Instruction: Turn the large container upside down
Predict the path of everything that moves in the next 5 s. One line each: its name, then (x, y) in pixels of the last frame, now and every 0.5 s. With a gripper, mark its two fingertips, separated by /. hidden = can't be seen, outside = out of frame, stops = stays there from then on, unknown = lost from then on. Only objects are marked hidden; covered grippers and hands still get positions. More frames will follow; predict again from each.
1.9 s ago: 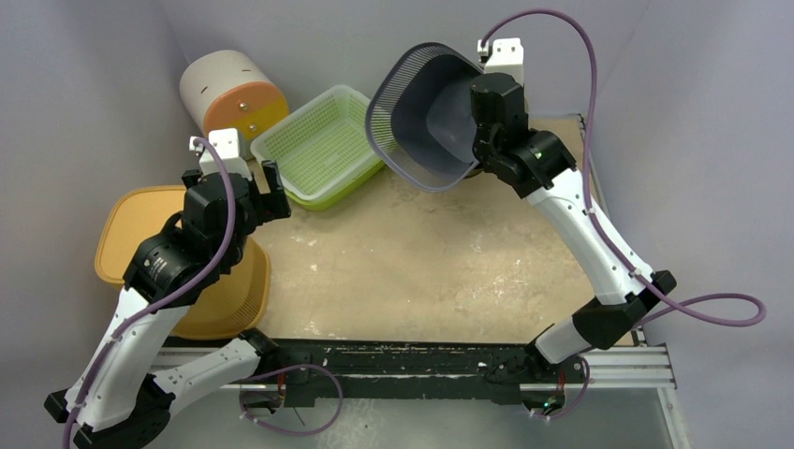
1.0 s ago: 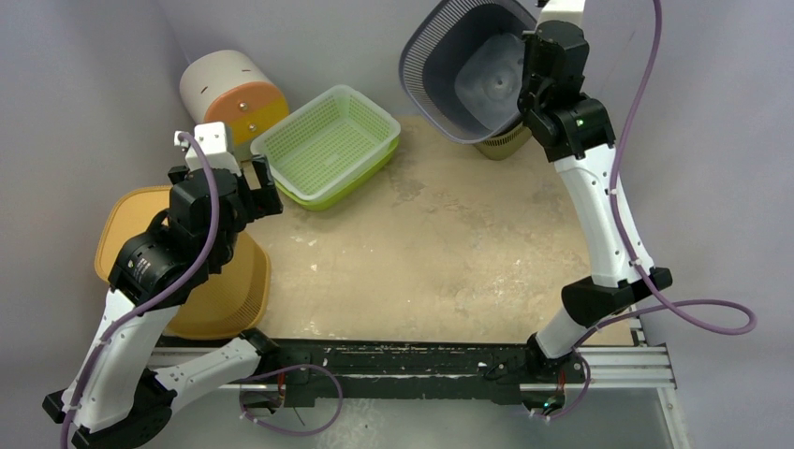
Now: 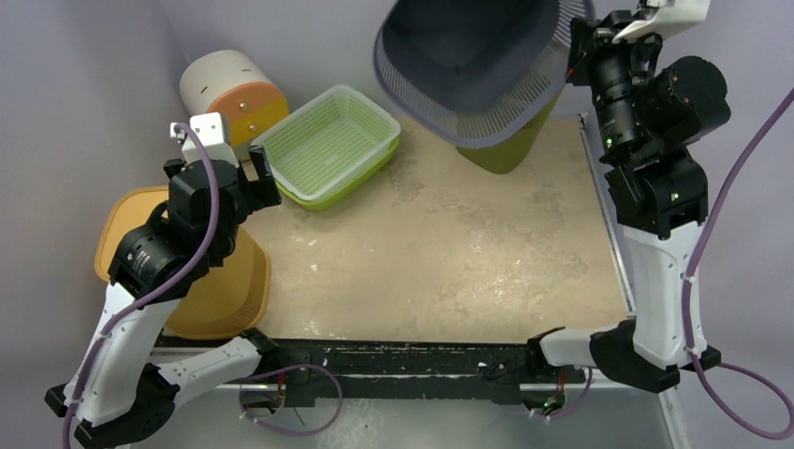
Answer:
gray mesh bin: (476, 58) (436, 151) (424, 200) (419, 196) (416, 207) (419, 211) (419, 211) (425, 204) (382, 212) (333, 253) (345, 257)
robot's left gripper: (218, 180)/(268, 172) (211, 175)/(262, 165) (221, 175)/(271, 167) (227, 177)/(276, 170) (227, 180)/(276, 173) (227, 180)/(276, 173) (222, 183)/(271, 175) (220, 184)/(269, 176) (199, 173)/(251, 161) (192, 168)/(245, 156) (202, 173)/(255, 162)
robot's right gripper: (581, 14)/(582, 14) (512, 103)/(513, 103) (488, 177)/(488, 177) (481, 164)/(488, 163) (448, 152)/(485, 142) (369, 202)/(396, 181) (356, 213)/(375, 196) (357, 212)/(362, 208) (363, 200)/(364, 199) (356, 224)/(356, 223) (394, 225)/(395, 225)

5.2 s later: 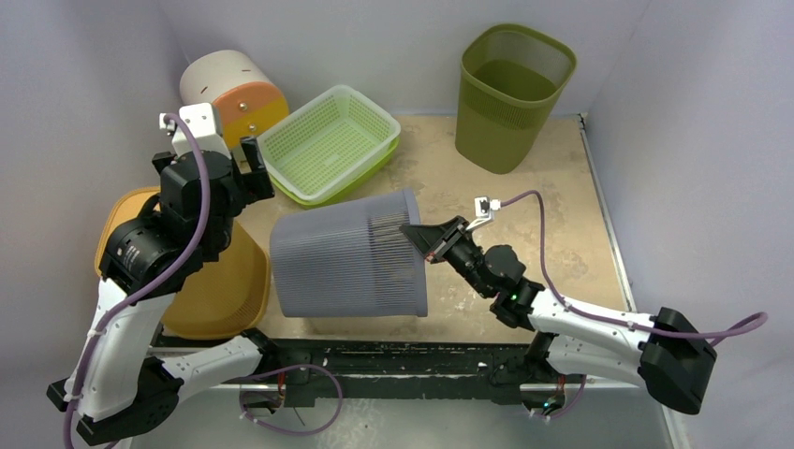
gray mesh bin: (351, 257) (343, 249) (360, 236) (378, 222) (390, 210) (374, 208) (390, 198) (414, 197) (423, 211) (437, 212) (440, 205)
robot's left gripper: (208, 174)/(260, 165) (213, 173)/(264, 164) (209, 166)/(261, 157) (211, 167)/(263, 158) (210, 161)/(262, 152) (200, 162)/(253, 152) (209, 167)/(261, 159) (214, 176)/(265, 169) (218, 177)/(268, 171) (222, 178)/(272, 172) (229, 176)/(278, 171)
robot's right gripper: (403, 228)/(403, 228) (394, 221)/(395, 220) (403, 203)/(403, 204) (466, 194)/(465, 195) (431, 175)/(431, 176) (418, 175)/(417, 176) (479, 184)/(478, 184) (479, 201)/(475, 209) (483, 216)/(479, 229) (490, 201)/(484, 222) (508, 158)/(515, 173)

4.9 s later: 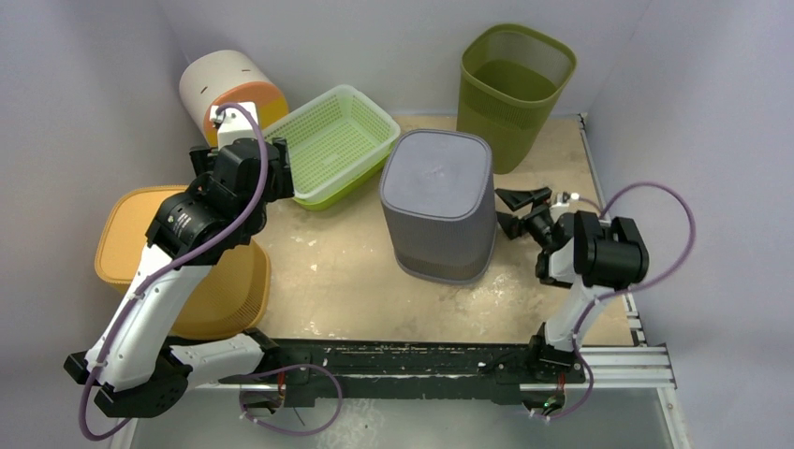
gray mesh bin: (439, 205) (444, 207) (444, 207) (444, 207) (444, 207) (452, 209) (531, 225) (586, 238) (608, 243) stops
robot's left gripper: (226, 176)/(276, 171) (233, 177)/(282, 173) (240, 179)/(288, 175) (235, 170)/(284, 163) (224, 171)/(274, 163) (219, 175)/(269, 167) (220, 184)/(269, 176) (217, 188)/(266, 180) (218, 191)/(267, 183) (233, 189)/(281, 184) (244, 186)/(291, 182)
robot's right gripper: (497, 189)/(495, 209) (509, 172)/(525, 190) (516, 133)/(546, 142) (385, 135)/(421, 125) (320, 161)/(355, 146) (331, 184)/(367, 172) (419, 178)/(456, 176) (503, 179)/(538, 191) (523, 176)/(557, 190) (496, 103)/(538, 107) (480, 102)/(513, 96)

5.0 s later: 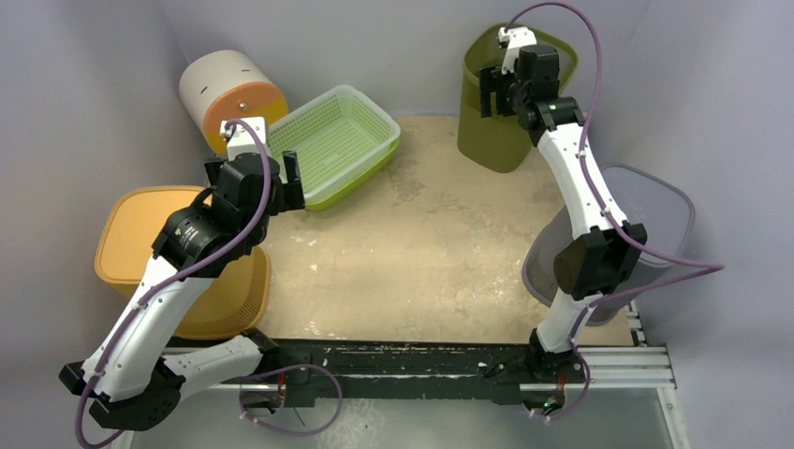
olive green mesh bin: (512, 97) (514, 97) (521, 95) (514, 110) (406, 126) (388, 189) (330, 246) (345, 257) (344, 252) (330, 251) (360, 228)
orange bin: (184, 262) (184, 262) (184, 262) (184, 262) (184, 262) (184, 262) (181, 262) (179, 263) (175, 264) (163, 267) (160, 270)
robot's left gripper: (245, 186)/(292, 182) (250, 189)/(296, 185) (254, 194)/(299, 191) (249, 190)/(295, 185) (234, 176)/(283, 170) (209, 164)/(261, 155) (203, 167)/(256, 157) (205, 168)/(258, 159) (210, 167)/(262, 159) (210, 164)/(263, 156) (219, 160)/(271, 155)
robot's right gripper: (483, 101)/(517, 94) (485, 100)/(517, 89) (499, 92)/(501, 91) (481, 88)/(481, 88) (423, 99)/(423, 99) (388, 160)/(388, 160) (345, 210)/(345, 210) (383, 214)/(383, 214) (365, 205)/(365, 205) (380, 211)/(380, 211) (420, 205)/(420, 205)

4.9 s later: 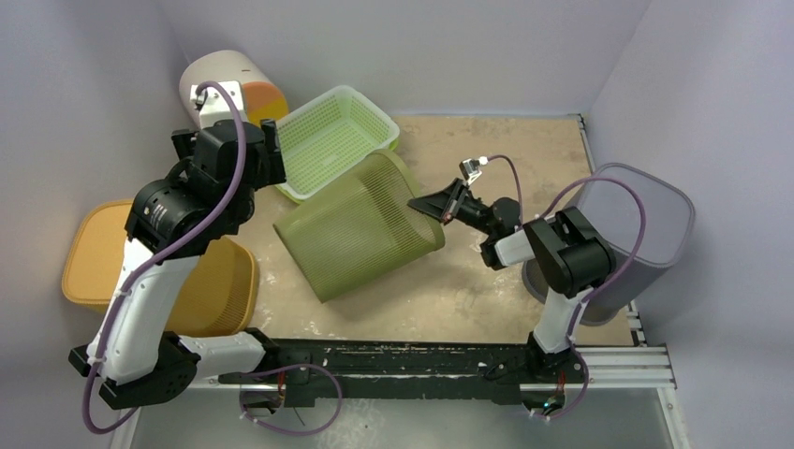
olive green mesh bin: (361, 227) (359, 229) (357, 231) (334, 256) (368, 218) (393, 191) (411, 182) (423, 178) stops
robot's left gripper: (214, 162)/(267, 155) (230, 157)/(280, 153) (228, 141)/(281, 136) (223, 139)/(276, 134) (226, 143)/(278, 139) (235, 149)/(286, 146) (241, 152)/(291, 150) (246, 154)/(295, 152) (248, 157)/(296, 155) (249, 150)/(298, 146) (218, 145)/(269, 133)
robot's right gripper: (409, 204)/(409, 204) (426, 200)/(425, 200) (421, 181)/(421, 181) (380, 199)/(380, 199) (435, 176)/(435, 177) (445, 182)/(439, 199) (454, 163)/(451, 177) (455, 163)/(463, 176) (478, 108)/(499, 116) (400, 96)/(430, 83) (317, 176)/(341, 151)

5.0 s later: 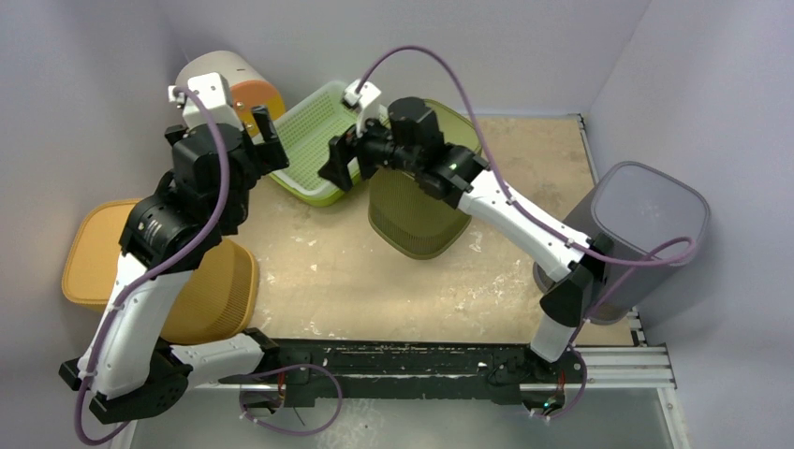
olive green mesh bin: (424, 177) (430, 175) (476, 153) (523, 136) (562, 122) stops
white and green nested basket: (325, 143) (325, 143) (325, 143) (325, 143) (325, 143) (325, 143) (325, 143) (325, 143) (325, 143) (324, 144) (341, 165)
robot's left gripper: (221, 146)/(272, 134) (222, 148)/(272, 137) (220, 155)/(270, 143) (220, 158)/(270, 147) (221, 163)/(271, 152) (228, 161)/(278, 152) (234, 148)/(284, 139) (237, 158)/(286, 149) (239, 166)/(288, 159) (241, 171)/(289, 165) (241, 173)/(289, 167)
robot's right gripper: (321, 170)/(345, 146) (311, 213)/(334, 190) (374, 196)/(402, 182) (446, 165)/(477, 162) (480, 160)/(513, 163) (445, 144)/(480, 138) (371, 138)/(399, 128) (368, 137)/(395, 136) (366, 138)/(391, 140) (369, 134)/(390, 136) (389, 132)/(389, 132)

